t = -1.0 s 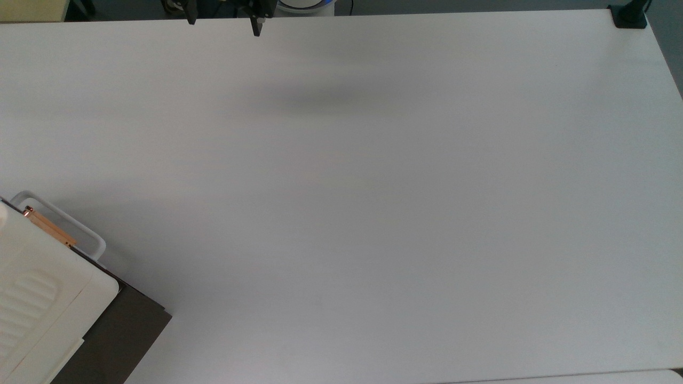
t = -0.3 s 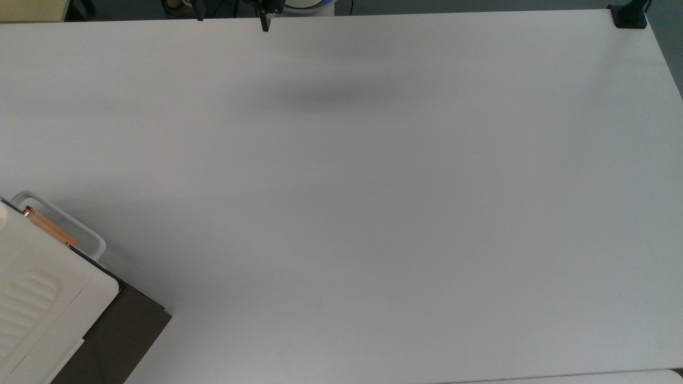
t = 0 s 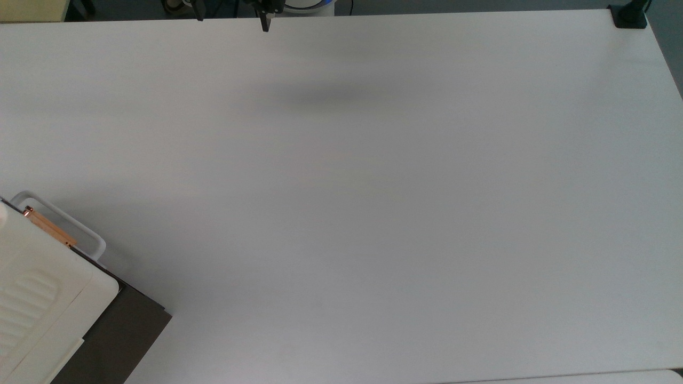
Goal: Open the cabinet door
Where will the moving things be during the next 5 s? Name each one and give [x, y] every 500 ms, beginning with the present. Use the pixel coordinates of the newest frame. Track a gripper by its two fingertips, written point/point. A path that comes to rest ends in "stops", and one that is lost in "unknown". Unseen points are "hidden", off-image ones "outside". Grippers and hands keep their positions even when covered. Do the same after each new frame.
gripper: [207, 20]/[266, 29] [208, 23]/[267, 31] [191, 82]/[255, 91] [101, 100]/[173, 120] [21, 151]/[89, 180] [9, 158]/[75, 189] [12, 193]/[77, 224] [6, 203]/[68, 234] [6, 212]/[48, 234] [14, 217]/[49, 235] [35, 226]/[48, 233]

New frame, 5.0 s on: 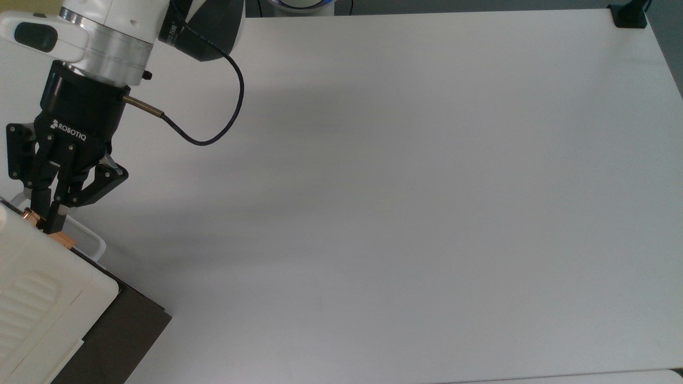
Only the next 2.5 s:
cream cabinet door with copper handle: [43, 224] [43, 201] [49, 161] [52, 147] [52, 140] [52, 138]
gripper: [35, 226]/[48, 232] [60, 201]/[72, 207] [131, 146]/[146, 151] [173, 81]/[229, 89] [191, 32]/[251, 34] [193, 36]/[254, 37]

